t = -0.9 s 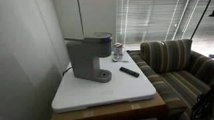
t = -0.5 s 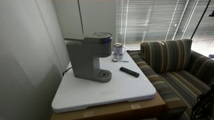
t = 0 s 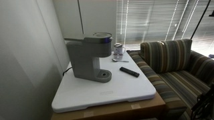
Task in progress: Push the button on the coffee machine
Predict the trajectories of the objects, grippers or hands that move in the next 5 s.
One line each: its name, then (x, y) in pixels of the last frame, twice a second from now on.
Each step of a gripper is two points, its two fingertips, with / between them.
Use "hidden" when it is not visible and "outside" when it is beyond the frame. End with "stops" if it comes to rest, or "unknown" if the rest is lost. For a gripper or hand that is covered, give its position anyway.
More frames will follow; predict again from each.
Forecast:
gripper: outside outside outside outside outside outside outside (104, 4)/(103, 4) (102, 11)/(101, 11) (102, 18)/(102, 18) (102, 21)/(102, 21)

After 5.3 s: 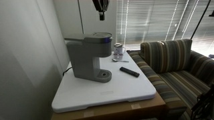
gripper: (102, 20)/(102, 20) (101, 26)/(101, 26) (101, 36)/(101, 36) (100, 36)/(100, 36) (101, 37)/(101, 37) (100, 36)/(100, 36) (100, 36)/(100, 36) (100, 30)/(100, 30) (101, 20)/(100, 20) (101, 16)/(101, 16) (104, 16)/(98, 16)

